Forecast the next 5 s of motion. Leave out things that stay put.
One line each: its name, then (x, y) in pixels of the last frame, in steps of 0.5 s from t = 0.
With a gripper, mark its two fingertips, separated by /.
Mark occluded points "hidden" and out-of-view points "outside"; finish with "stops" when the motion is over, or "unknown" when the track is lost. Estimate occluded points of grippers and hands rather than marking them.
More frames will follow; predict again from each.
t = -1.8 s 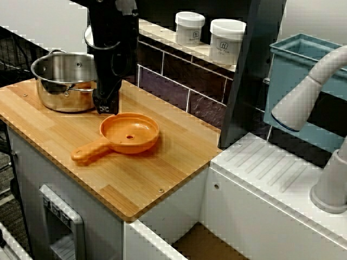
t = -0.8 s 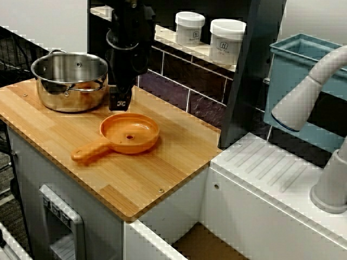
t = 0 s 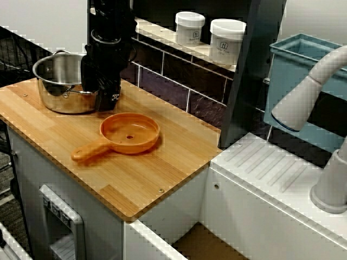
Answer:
stainless steel pot: (72, 83) (74, 85) (76, 86) (76, 86) (76, 86) (76, 86) (73, 85) (63, 80) (57, 76) stops
black robot gripper: (105, 109)/(89, 90) (115, 108)/(98, 89) (122, 111)/(105, 92) (126, 123)/(110, 102) (128, 133)/(112, 111) (123, 133)/(109, 112) (118, 125)/(104, 105) (104, 110)/(87, 93) (96, 102)/(79, 87) (110, 108)/(93, 91) (125, 120)/(109, 101)

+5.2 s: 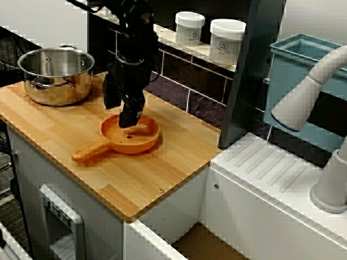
orange toy frying pan: (121, 136) (121, 136) (120, 135) (111, 127) (102, 118) (101, 99) (104, 75) (106, 49) (102, 19) (100, 23) (103, 56)
black robot gripper: (127, 126)/(112, 107) (126, 133)/(112, 115) (121, 128)/(117, 121) (116, 117)/(112, 110) (110, 105)/(108, 99) (110, 87)/(109, 81) (113, 65)/(113, 59) (115, 41)/(115, 36) (112, 13)/(111, 10) (109, 17)/(109, 13) (112, 46)/(112, 41)

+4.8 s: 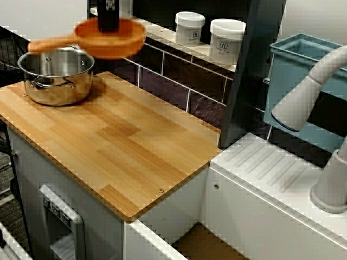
orange toy frying pan: (99, 40) (108, 80) (109, 115) (103, 127) (109, 129) (124, 129) (132, 132) stops
black robot gripper: (108, 31)/(108, 26) (117, 69)/(117, 63) (120, 101)/(121, 95) (119, 114)/(122, 108) (127, 118)/(132, 112) (141, 120)/(148, 114) (140, 124)/(154, 111) (136, 124)/(153, 108) (121, 113)/(140, 96) (106, 119)/(126, 100) (97, 132)/(118, 111)

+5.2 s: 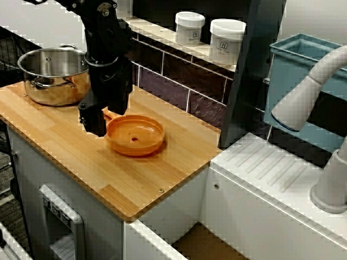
orange toy frying pan: (133, 133) (133, 133) (132, 132) (128, 129) (120, 119) (121, 95) (121, 70) (120, 54) (126, 47) (129, 50) (128, 53)
black robot gripper: (97, 134)/(118, 113) (102, 147)/(122, 126) (104, 154)/(121, 136) (107, 149)/(117, 139) (107, 137)/(113, 131) (108, 113)/(115, 106) (108, 90)/(114, 83) (104, 75)/(111, 68) (108, 67)/(115, 61) (110, 67)/(117, 62) (108, 64)/(115, 60)

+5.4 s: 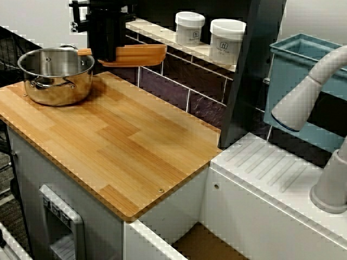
orange toy frying pan: (127, 56) (126, 74) (125, 92) (124, 111) (124, 122) (123, 129) (120, 133) (119, 136) stops
black robot gripper: (106, 61)/(113, 58) (108, 85)/(114, 81) (109, 109)/(116, 104) (109, 132)/(116, 126) (111, 144)/(118, 136) (109, 149)/(117, 140) (99, 141)/(113, 126) (88, 134)/(107, 113) (78, 130)/(91, 103) (69, 139)/(79, 110) (67, 149)/(77, 121)

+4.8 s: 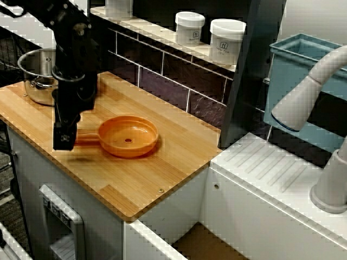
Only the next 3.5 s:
black robot gripper: (63, 149)/(74, 121) (71, 149)/(80, 121) (72, 147)/(81, 120) (74, 144)/(81, 123) (78, 140)/(81, 128) (77, 137)/(80, 127) (75, 140)/(81, 122) (74, 143)/(81, 118)

